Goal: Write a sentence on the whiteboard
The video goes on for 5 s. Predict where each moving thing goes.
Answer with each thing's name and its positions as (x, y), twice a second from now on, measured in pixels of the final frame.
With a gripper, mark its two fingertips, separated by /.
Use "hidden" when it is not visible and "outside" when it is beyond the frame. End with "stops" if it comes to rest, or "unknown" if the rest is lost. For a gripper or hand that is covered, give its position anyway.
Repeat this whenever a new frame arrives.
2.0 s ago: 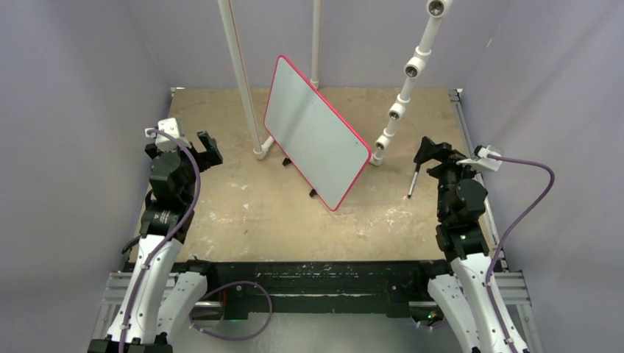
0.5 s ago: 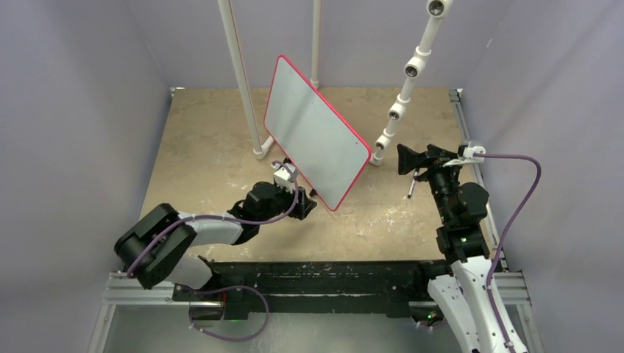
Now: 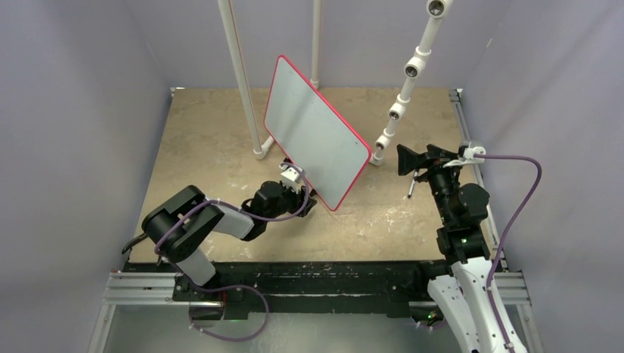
red-framed whiteboard: (315, 135) (315, 135) (314, 135) (323, 137) (329, 140) (331, 141) (331, 141) (331, 141) (331, 141) (324, 157) (316, 166)
robot's left gripper: (307, 194)/(316, 200) (310, 192)/(317, 197) (315, 190)/(318, 193) (332, 193)/(335, 196) (336, 195)/(345, 202) (303, 176)/(319, 184) (291, 181)/(307, 187) (296, 172)/(308, 177) (302, 172)/(305, 174) (296, 188)/(299, 190) (290, 201)/(294, 202)

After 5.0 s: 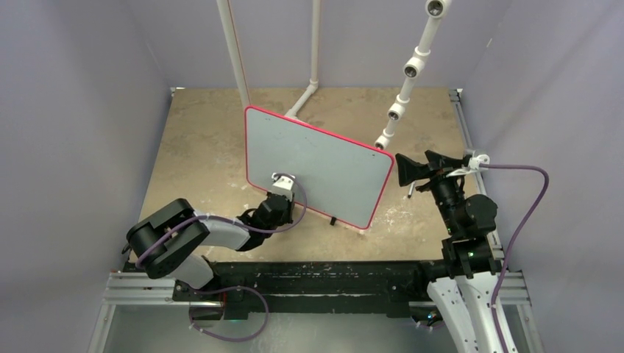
red-framed whiteboard: (316, 167) (312, 160) (308, 154) (305, 147) stops
robot's left gripper: (290, 201)/(294, 202) (293, 205)/(297, 205) (298, 199)/(302, 199) (295, 191)/(299, 191) (295, 187)/(299, 187) (294, 186)/(302, 185) (290, 182)/(310, 181) (287, 156)/(310, 161) (266, 155)/(290, 164) stops
robot's right gripper: (398, 153)/(425, 149) (398, 153)/(425, 150) (400, 154)/(427, 150) (400, 155)/(427, 151) (398, 155)/(425, 151) (398, 156)/(424, 153) (397, 155)/(422, 157) (393, 163)/(416, 173) (404, 168)/(425, 181) (404, 170)/(421, 181) (405, 175)/(417, 182)

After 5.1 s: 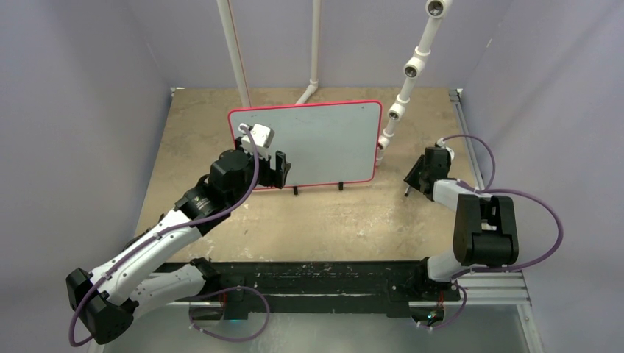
white marker: (412, 179) (413, 171) (402, 160) (367, 171) (340, 192) (331, 214) (325, 216) (321, 212) (317, 208) stops
black marker cap: hidden hidden (404, 142) (360, 152) hidden hidden hidden hidden hidden hidden hidden
robot's left gripper: (266, 154)/(289, 163) (266, 155)/(290, 165) (280, 158)/(301, 172) (300, 167)/(314, 188) (302, 178)/(312, 203) (304, 185)/(313, 210) (314, 211)/(317, 233) (311, 225)/(312, 227) (307, 214)/(308, 217) stops
robot's right gripper: (408, 177)/(413, 180) (414, 170)/(415, 171) (409, 155)/(410, 155) (367, 176)/(367, 175) (337, 193)/(338, 192) (328, 212)/(328, 212) (322, 221)/(323, 221) (323, 221)/(323, 221) (318, 222)/(322, 210) (313, 209)/(317, 200) (312, 204)/(314, 199)

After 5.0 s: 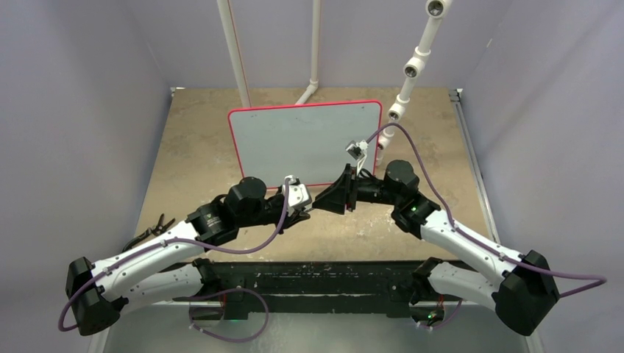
white marker: (314, 205) (313, 206) (313, 208) (315, 208) (316, 206) (318, 204) (321, 202) (330, 193) (332, 194) (333, 194) (339, 188)
black marker cap: hidden hidden (301, 215) (302, 214) (302, 213) (304, 211) (307, 208) (313, 199) stops
robot's left gripper: (309, 212)/(310, 215) (309, 212)/(310, 215) (309, 212)/(310, 214) (304, 204)/(311, 219) (306, 206)/(309, 217) (310, 213)/(311, 216) (312, 209)/(313, 212) (319, 200)/(320, 203) stops
robot's right gripper: (312, 204)/(314, 199) (311, 204)/(313, 200) (310, 204)/(310, 204) (310, 202)/(311, 201) (312, 203)/(312, 203) (313, 202)/(313, 201) (318, 196)/(318, 195) (328, 189)/(328, 188) (330, 189)/(330, 188) stops

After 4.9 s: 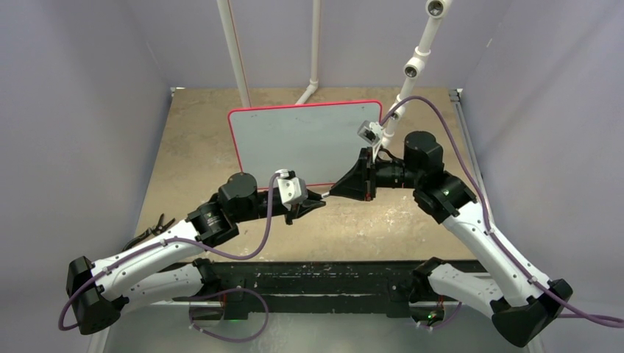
white marker: (334, 192) (349, 177) (352, 171) (356, 175) (356, 176) (355, 175) (355, 174) (353, 173) (332, 167) (302, 164) (278, 154)
black marker cap: (316, 198) hidden hidden hidden hidden hidden (314, 228) stops
robot's left gripper: (323, 199)/(324, 203) (311, 210)/(312, 213) (308, 208)/(310, 210) (304, 227)/(306, 228) (312, 223)/(314, 224) (303, 219)/(316, 226) (293, 188)/(315, 199) (235, 139)/(261, 145) (219, 126)/(242, 129) (226, 124)/(239, 126) (230, 128)/(240, 130)
robot's right gripper: (333, 188)/(333, 187) (348, 174)/(348, 173) (353, 165)/(353, 164) (356, 172)/(357, 171) (356, 173)/(357, 172) (355, 171)/(356, 170) (355, 170)/(356, 169) (354, 170)/(355, 169) (332, 165)/(333, 164) (299, 161)/(300, 160) (275, 150)/(277, 150)

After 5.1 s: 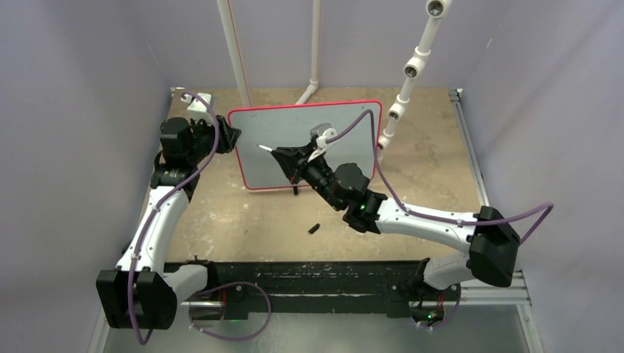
white marker: (275, 153) (263, 142) (260, 136) (260, 135) (260, 132) (259, 129) (259, 130) (260, 137) (261, 142) (263, 138) (259, 135)
robot's right gripper: (274, 149)/(275, 148) (262, 139)/(263, 138) (260, 135)/(261, 135) (260, 132)/(261, 132) (260, 129)/(262, 129) (259, 128)/(261, 128) (257, 127)/(259, 126) (254, 133)/(255, 133) (261, 139)/(263, 138) (262, 135)/(263, 134) (257, 131)/(259, 131)

